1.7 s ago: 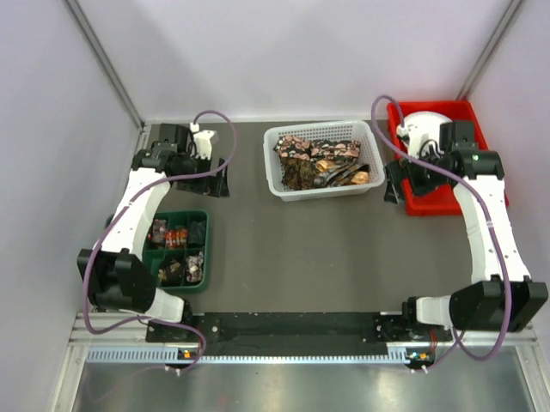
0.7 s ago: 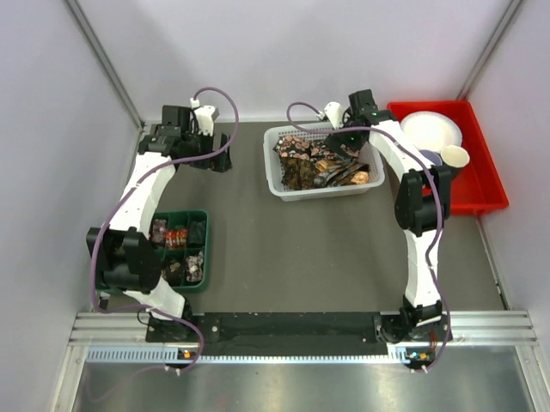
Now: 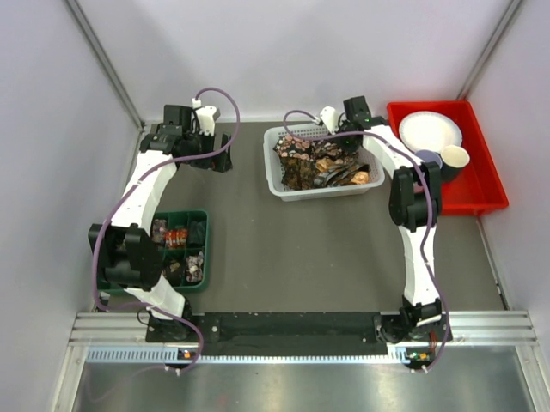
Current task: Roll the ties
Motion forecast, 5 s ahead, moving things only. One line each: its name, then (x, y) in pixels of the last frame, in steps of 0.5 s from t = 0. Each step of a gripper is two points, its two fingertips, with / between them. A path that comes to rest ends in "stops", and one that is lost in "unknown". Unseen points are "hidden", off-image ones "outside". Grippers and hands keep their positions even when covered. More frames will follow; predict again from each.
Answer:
black floral tie: (316, 148) (345, 157) (373, 166) (397, 179) (396, 186) (395, 187) (394, 204) (351, 237) (328, 250) (330, 244) (343, 248)
robot's left gripper: (205, 161)/(231, 166) (208, 155)/(233, 161) (224, 145)/(245, 154) (243, 160)/(257, 177) (340, 195)/(344, 221) (385, 195)/(386, 206) (377, 206)/(377, 206) (260, 218)/(260, 218) (224, 231)/(224, 231) (231, 223)/(231, 223) (267, 240)/(267, 240)
robot's right gripper: (345, 148)/(345, 148) (354, 96)/(354, 96) (413, 71)/(413, 71) (419, 158)/(419, 158) (407, 174)/(407, 174) (411, 171)/(411, 171) (412, 176)/(412, 176) (331, 236)/(340, 217) (369, 258)/(377, 238) (395, 249)/(397, 246) (448, 261)/(452, 253)

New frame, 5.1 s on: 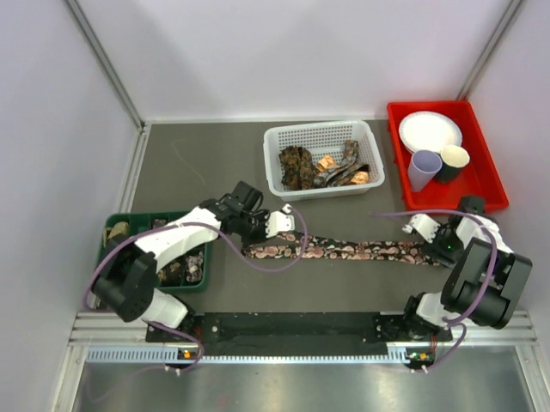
black floral tie: (345, 250) (352, 252) (357, 252) (365, 256) (381, 262) (388, 264) (383, 265) (379, 266) (377, 266) (376, 263) (376, 260)
robot's left gripper: (265, 242)/(265, 242) (253, 246)/(253, 246) (242, 230)/(243, 254) (247, 222)/(250, 246) (250, 226)/(252, 248) (297, 250)/(295, 272) (292, 270)/(292, 270) (264, 273)/(264, 273) (269, 255)/(270, 282) (283, 249)/(283, 261) (282, 255)/(282, 261)
robot's right gripper: (446, 265)/(453, 253) (449, 266)/(458, 252) (442, 262)/(450, 246) (426, 269)/(431, 257) (470, 264)/(472, 260) (462, 271)/(472, 254) (448, 260)/(460, 245) (418, 274)/(426, 257) (411, 278)/(416, 262) (415, 266)/(421, 254) (419, 261)/(424, 249)

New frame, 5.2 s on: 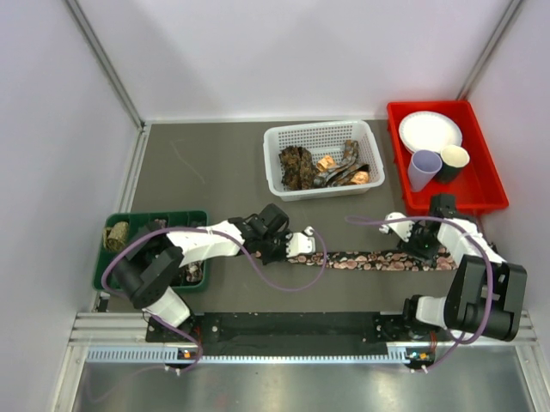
black floral tie: (376, 260) (378, 256) (385, 256) (385, 256) (385, 256) (385, 256) (385, 256) (386, 256) (388, 256) stops
robot's left gripper: (282, 257)/(282, 260) (281, 257)/(281, 258) (276, 259)/(276, 266) (271, 225)/(278, 255) (259, 220)/(269, 247) (257, 249)/(259, 269) (259, 249)/(259, 265) (256, 239)/(257, 259) (257, 250)/(256, 265) (262, 249)/(262, 256) (284, 253)/(283, 259)
robot's right gripper: (420, 261)/(423, 251) (427, 253)/(430, 247) (428, 252)/(432, 241) (431, 231)/(449, 204) (360, 220)/(378, 208) (341, 245)/(346, 244) (316, 246)/(316, 246) (286, 251)/(286, 251) stops

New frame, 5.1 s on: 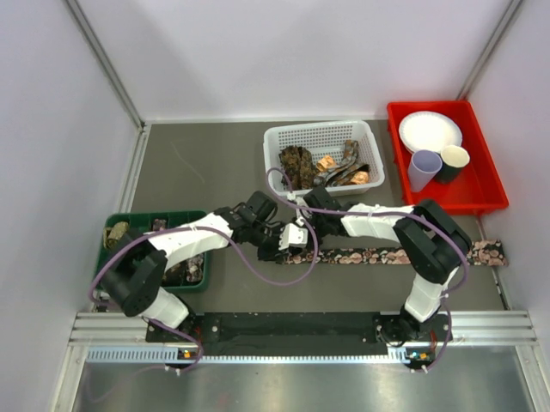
white plastic basket: (323, 160) (323, 160) (323, 160) (323, 160) (323, 160) (323, 160) (323, 160) (323, 159) (324, 158) (324, 157) (315, 153)
robot's left gripper: (285, 255)/(285, 260) (287, 255)/(286, 261) (291, 257)/(291, 263) (292, 255)/(292, 261) (292, 256)/(293, 262) (293, 254)/(294, 262) (281, 235)/(285, 253) (274, 197)/(279, 215) (281, 178)/(284, 197) (289, 185)/(290, 192) (289, 176)/(289, 180)
robot's right gripper: (290, 255)/(290, 255) (299, 250)/(307, 248) (298, 252)/(303, 253) (296, 253)/(300, 254) (298, 255)/(299, 255) (297, 253)/(297, 253) (301, 254)/(301, 254) stops

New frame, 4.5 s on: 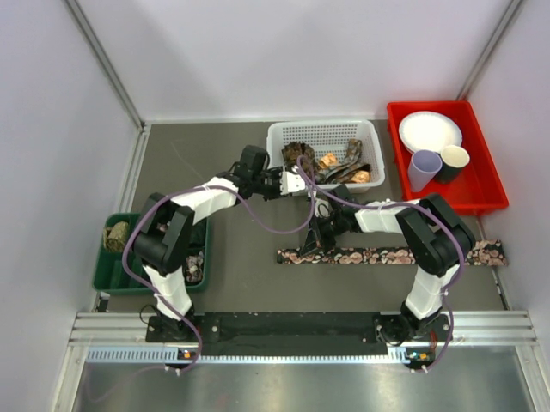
white plastic basket: (325, 157) (315, 153) (306, 149) (292, 156) (291, 153) (291, 150) (291, 151) (291, 150) (293, 145) stops
robot's left gripper: (289, 185)/(289, 193) (290, 177)/(290, 181) (277, 177)/(277, 196) (261, 204)/(261, 219) (270, 181)/(271, 188) (272, 188)/(267, 214) (266, 202)/(263, 215) (264, 201)/(264, 206) (254, 191)/(258, 210) (275, 244)/(274, 267) (288, 250)/(288, 268)

